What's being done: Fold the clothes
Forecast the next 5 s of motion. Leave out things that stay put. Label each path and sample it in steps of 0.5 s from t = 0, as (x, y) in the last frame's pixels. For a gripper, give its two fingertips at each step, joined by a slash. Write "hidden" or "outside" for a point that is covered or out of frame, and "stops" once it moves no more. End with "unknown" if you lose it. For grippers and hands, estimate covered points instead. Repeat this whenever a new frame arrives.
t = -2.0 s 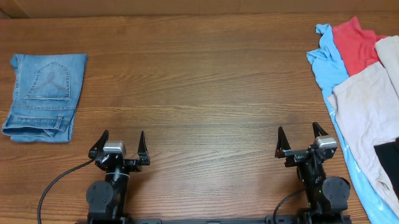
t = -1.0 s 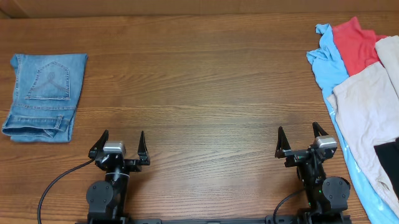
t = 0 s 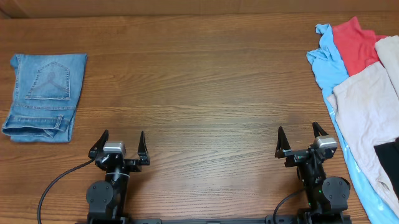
black t-shirt: (391, 163) (391, 163) (391, 163) hidden hidden (391, 163) hidden hidden (362, 89) (310, 89) (270, 85)
robot's left gripper: (108, 131)/(142, 132) (109, 132)/(142, 132) (99, 122)/(135, 121) (106, 109)/(140, 107) (107, 109)/(141, 107) (107, 109)/(141, 107) (107, 109)/(141, 107) (107, 108)/(141, 106) (107, 107)/(141, 105) stops
robot's right gripper: (280, 128)/(313, 124) (281, 128)/(312, 124) (305, 111)/(341, 117) (316, 84)/(349, 95) outside (397, 140)/outside outside outside (306, 54)/(307, 55) (216, 61)/(217, 60) (226, 36)/(257, 32)

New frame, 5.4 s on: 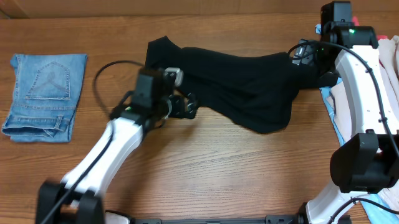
black t-shirt: (237, 82) (237, 82) (204, 84) (174, 85) (163, 85) stops
robot's left gripper: (172, 99)/(198, 102) (197, 101)/(210, 98) (160, 85)/(160, 84) (129, 125)/(155, 113) (145, 144)/(168, 134) (156, 130)/(157, 130) (119, 110)/(119, 110) (116, 112)/(117, 112) stops
robot's right gripper: (299, 60)/(331, 69) (300, 64)/(332, 72) (302, 66)/(334, 75) (302, 66)/(334, 75) (302, 66)/(334, 75) (302, 66)/(334, 75) (269, 88)/(298, 95) (250, 106)/(274, 108) (254, 103)/(277, 103) (250, 105)/(273, 103) (259, 105)/(260, 105)

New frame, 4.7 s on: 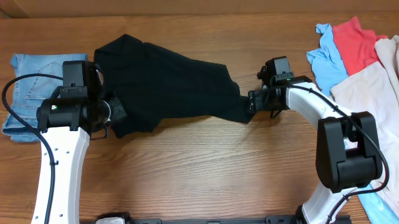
black t-shirt: (162, 86) (162, 88) (181, 66) (188, 68) (195, 62) (196, 24) (210, 71) (207, 86) (206, 94) (210, 89) (217, 91)
robot's left gripper: (116, 113)/(117, 112) (116, 112)/(117, 112) (99, 63)/(99, 63) (70, 48)/(70, 48) outside (122, 35)/(122, 35) (148, 124)/(148, 124) (131, 146)/(132, 146) (125, 152)/(125, 152) (128, 128)/(128, 128) (114, 122)/(114, 122)
robot's right gripper: (250, 105)/(270, 104) (260, 106)/(260, 106) (315, 39)/(315, 39) (374, 13)/(375, 13) outside (342, 24)/(342, 24) (304, 106)/(304, 106) (311, 131)/(311, 131) (322, 132)/(322, 132) (319, 112)/(319, 112) (364, 82)/(364, 82)

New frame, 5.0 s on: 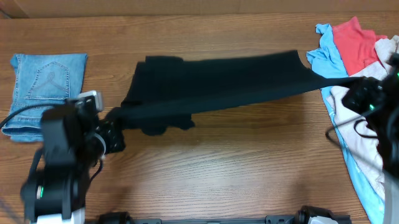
black t-shirt: (217, 88) (205, 127) (171, 143) (171, 143) (173, 141) (187, 127) (199, 116) (199, 123) stops
robot's left gripper: (116, 123)/(116, 123) (103, 95)/(103, 95) (131, 83)/(131, 83) (132, 88)/(132, 88) stops
robot's right gripper: (360, 83)/(360, 83) (360, 57)/(360, 57) (295, 98)/(303, 101) (244, 157)/(252, 158) (233, 182)/(243, 181) (241, 157)/(242, 157) (289, 135)/(296, 137) (285, 114)/(294, 117) (275, 119)/(288, 123) (285, 108)/(297, 114) (285, 110)/(289, 111)

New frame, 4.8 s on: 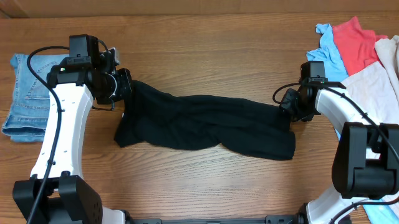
black t-shirt: (199, 123) (202, 119) (221, 78) (191, 97) (185, 101) (185, 101) (185, 101) (185, 101) (184, 98) stops
robot's left gripper: (132, 90)/(132, 90) (130, 82)/(130, 82) (94, 47)/(95, 47) (94, 53)/(94, 53) (110, 61)/(110, 61) (108, 63)/(108, 63) stops
robot's right gripper: (282, 107)/(294, 113) (296, 99)/(296, 99) (353, 39)/(353, 39) (324, 40)/(333, 43) (280, 64)/(290, 65) (229, 135)/(240, 133) (209, 157)/(224, 153) (214, 156)/(214, 156) (236, 107)/(241, 107) (227, 113)/(236, 112) (222, 119)/(230, 118)

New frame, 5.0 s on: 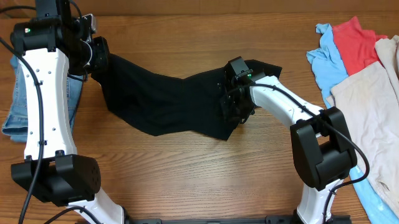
black t-shirt: (184, 98) (184, 98) (184, 98) (182, 97) (173, 93) (167, 87) (190, 73) (187, 17) (204, 58) (205, 84) (202, 86)
robot's left gripper: (108, 64)/(108, 64) (108, 65)/(108, 65) (108, 65)/(108, 65) (108, 65)/(109, 65) (104, 64)/(104, 64) (53, 68)/(53, 68) (82, 7)/(82, 7) outside (137, 98)/(137, 98) (129, 139)/(129, 139) (124, 148)/(124, 148)
robot's right gripper: (222, 119)/(230, 118) (218, 116)/(226, 115) (218, 113)/(227, 111) (222, 118)/(222, 117) (282, 58)/(282, 58) (347, 46)/(347, 46) (302, 6)/(302, 6) outside (309, 92)/(309, 92) (317, 136)/(317, 136) (321, 137)/(322, 137)

